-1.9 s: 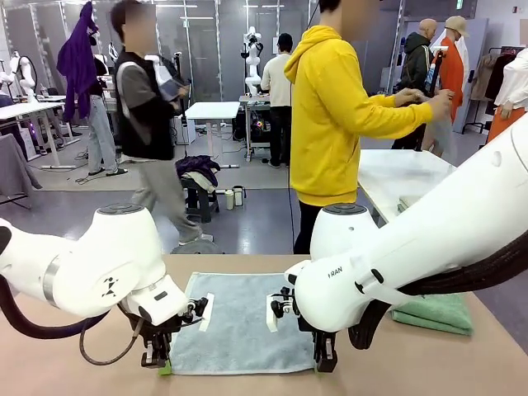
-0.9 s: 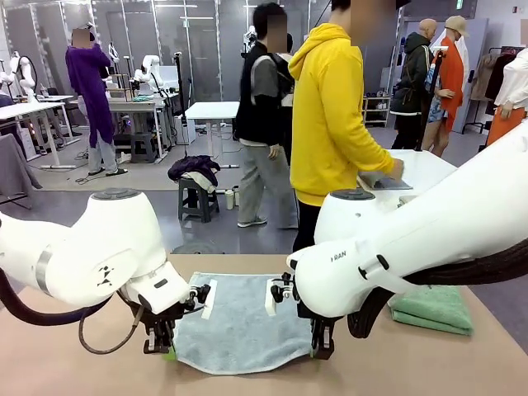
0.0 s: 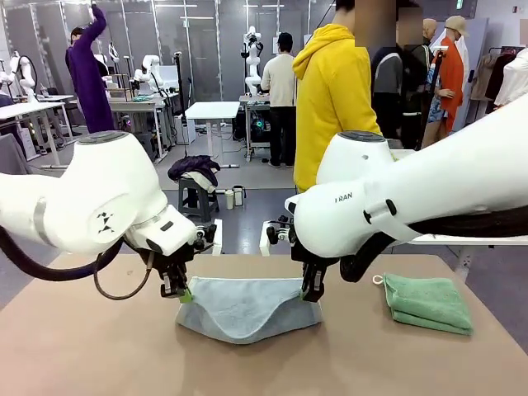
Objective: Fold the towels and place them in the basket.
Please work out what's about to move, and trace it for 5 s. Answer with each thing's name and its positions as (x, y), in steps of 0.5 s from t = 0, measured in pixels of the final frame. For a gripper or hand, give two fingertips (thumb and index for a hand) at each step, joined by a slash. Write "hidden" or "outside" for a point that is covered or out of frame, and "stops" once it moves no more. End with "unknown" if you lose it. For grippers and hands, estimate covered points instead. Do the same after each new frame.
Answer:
light blue towel: (248, 308) (249, 306) (249, 304) (249, 301) (249, 299) stops
robot's left gripper: (186, 300)/(186, 297) (190, 298)/(190, 296) (191, 280)/(191, 278) (199, 266)/(199, 265) (188, 266)/(188, 265) (186, 268)/(186, 267) (188, 271)/(188, 270) (190, 274)/(189, 266) (192, 272)/(191, 260) (192, 269)/(191, 252) (192, 269)/(191, 252)
robot's right gripper: (305, 299)/(305, 302) (304, 298)/(304, 302) (301, 281)/(300, 285) (301, 273)/(300, 276) (303, 270)/(303, 272) (304, 273)/(303, 275) (304, 276)/(303, 278) (305, 271)/(301, 281) (304, 266)/(299, 279) (304, 259)/(297, 277) (304, 257)/(297, 275)

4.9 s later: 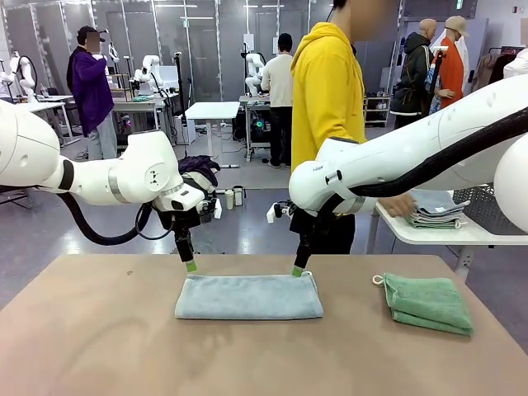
stack of folded towels: (429, 212) (428, 211) (427, 210) (425, 208) (423, 207) (437, 192) hidden hidden hidden hidden hidden
hand on the left: (413, 203)/(412, 214) (430, 209)/(427, 222) (439, 212)/(436, 225) (436, 210)/(434, 222) (433, 207)/(432, 218) outside (424, 120)/(431, 123) outside outside outside outside
robot's left gripper: (192, 269)/(191, 252) (191, 268)/(187, 251) (169, 281)/(159, 264) (153, 295)/(142, 275) stops
robot's right gripper: (304, 257)/(297, 274) (304, 254)/(295, 271) (316, 255)/(293, 268) (322, 262)/(293, 270) (324, 264)/(293, 271) (331, 281)/(296, 283) (332, 284)/(298, 284) (330, 294)/(297, 293) (317, 300)/(298, 299) (314, 297)/(300, 297) (305, 297)/(303, 297)

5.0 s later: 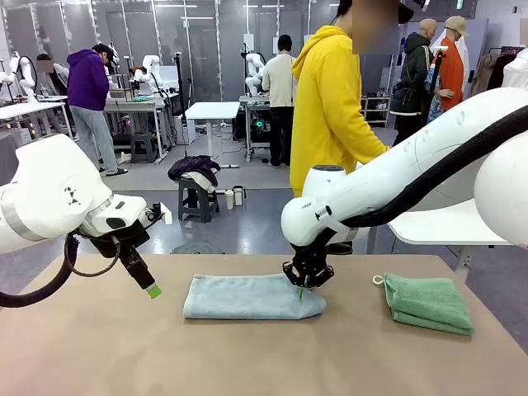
light blue towel: (252, 297) (272, 296) (292, 294) (293, 294) (285, 297) (281, 298) stops
hand on the left: outside outside outside outside (336, 236)/(329, 243) (332, 237)/(324, 243) (326, 229)/(318, 234) outside outside outside outside
robot's right gripper: (305, 297)/(303, 297) (313, 293)/(310, 293) (347, 264)/(344, 264) (323, 258)/(320, 259) (299, 264)/(297, 265) (283, 276)/(280, 277) (277, 278)/(265, 281) (282, 274)/(248, 283) stops

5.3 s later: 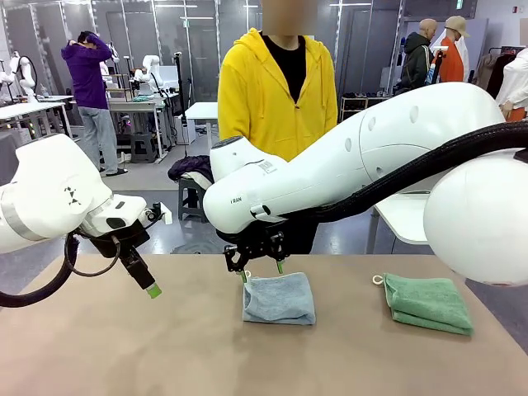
light blue towel: (279, 299) (279, 299) (279, 299) (279, 299) (279, 299) (279, 299) (279, 299) (279, 299) (276, 299) (269, 299) (266, 299)
hand on the left: outside (216, 223)/(216, 229) (227, 222)/(227, 229) (246, 222)/(244, 229) (262, 221)/(259, 229) (267, 221)/(265, 229) (271, 220)/(269, 229) (267, 220)/(265, 229) (264, 222)/(262, 230) stops
hand on the right: outside (307, 215)/(309, 221) (315, 214)/(317, 220) (329, 211)/(331, 219) (342, 211)/(343, 220) (347, 216)/(347, 225) (351, 219)/(351, 229) (345, 219)/(345, 228) (341, 218)/(340, 226) stops
robot's left gripper: (156, 294)/(146, 275) (156, 294)/(146, 275) (140, 291)/(129, 275) (103, 305)/(93, 284) (100, 294)/(88, 274) stops
robot's right gripper: (280, 272)/(247, 280) (279, 271)/(245, 279) (291, 276)/(254, 276) (312, 276)/(280, 263) (321, 286)/(299, 267) (323, 295)/(303, 273) (315, 296)/(296, 274) (312, 300)/(292, 278) (295, 295)/(289, 289) (290, 295)/(290, 294) (288, 295)/(287, 294)

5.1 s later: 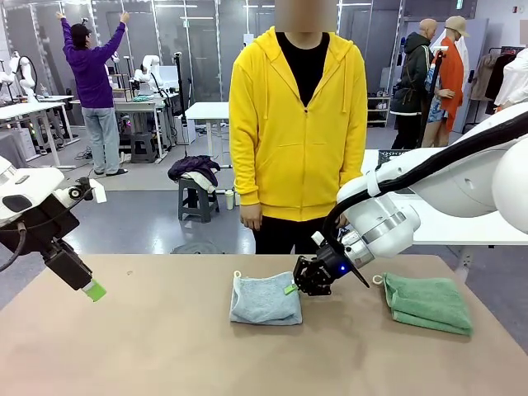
light blue towel: (266, 299) (284, 296) (303, 293) (338, 277) (374, 261) (395, 261) (406, 270) (415, 279) (417, 287) stops
hand on the left: (261, 221)/(258, 230) (264, 221)/(262, 230) (267, 221)/(265, 229) (275, 221)/(273, 229) (283, 221)/(281, 229) (277, 227)/(274, 235) (261, 237)/(258, 245) (250, 245)/(247, 254) (256, 247)/(254, 257) (274, 244)/(272, 254) (295, 240)/(293, 249)
hand on the right: (339, 219)/(338, 228) (343, 218)/(342, 226) (346, 216)/(346, 225) (348, 218)/(348, 227) (350, 220)/(349, 229) (344, 222)/(343, 231) (333, 224)/(333, 234) (325, 226)/(326, 236) (327, 225)/(328, 234) (334, 223)/(334, 232) (342, 221)/(341, 230)
robot's right gripper: (288, 295)/(287, 294) (289, 296)/(288, 294) (314, 276)/(312, 275) (356, 248)/(354, 247) (389, 232)/(387, 231) (404, 234)/(403, 233) (420, 249)/(418, 248) (447, 269)/(431, 259) (455, 264)/(433, 253) (470, 252)/(435, 239) (468, 251)/(432, 239)

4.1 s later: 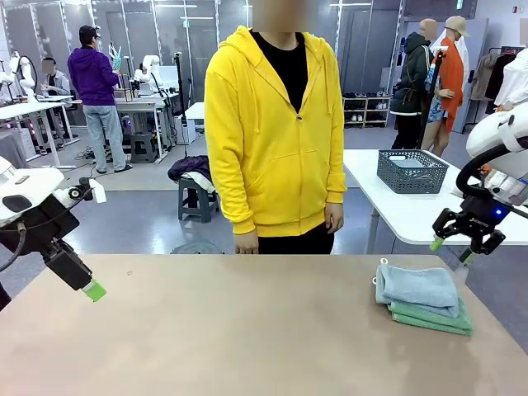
light blue towel: (417, 288) (417, 288) (417, 288) (417, 288) (418, 288) (418, 289) (418, 288) (414, 286) (419, 210) (420, 144) (412, 144)
green towel: (427, 304) (427, 304) (427, 304) (427, 304) (427, 304) (427, 304) (426, 303) (421, 303) (415, 227) (414, 157) (410, 151)
hand on the left: (257, 247)/(255, 257) (278, 243)/(276, 253) (299, 239)/(297, 248) (321, 238)/(318, 248) (349, 250)/(340, 265) (377, 262)/(361, 282) (398, 271)/(379, 295) (394, 269)/(381, 292) (403, 197)/(397, 217) (422, 148)/(415, 159) (410, 149)/(404, 159)
hand on the right: (328, 224)/(328, 233) (336, 222)/(335, 232) (344, 220)/(343, 230) (350, 218)/(348, 228) (347, 216)/(345, 225) (343, 214)/(342, 222) (341, 211)/(340, 219) (341, 207)/(339, 215) (353, 197)/(351, 205) (383, 155)/(384, 163) (397, 141)/(406, 144)
robot's left gripper: (99, 296)/(88, 276) (99, 296)/(88, 276) (99, 296)/(88, 276) (99, 296)/(88, 276) (99, 296)/(88, 276) (99, 296)/(88, 276) (97, 287)/(86, 269) (40, 238)/(44, 239) outside outside outside
robot's right gripper: (462, 261)/(433, 248) (466, 250)/(431, 238) (469, 251)/(434, 239) (469, 251)/(434, 239) (469, 251)/(434, 239) (469, 251)/(434, 239) (469, 249)/(433, 237) (486, 237)/(451, 222) (522, 249)/(506, 220) (524, 275)/outside (517, 260)/(525, 213)

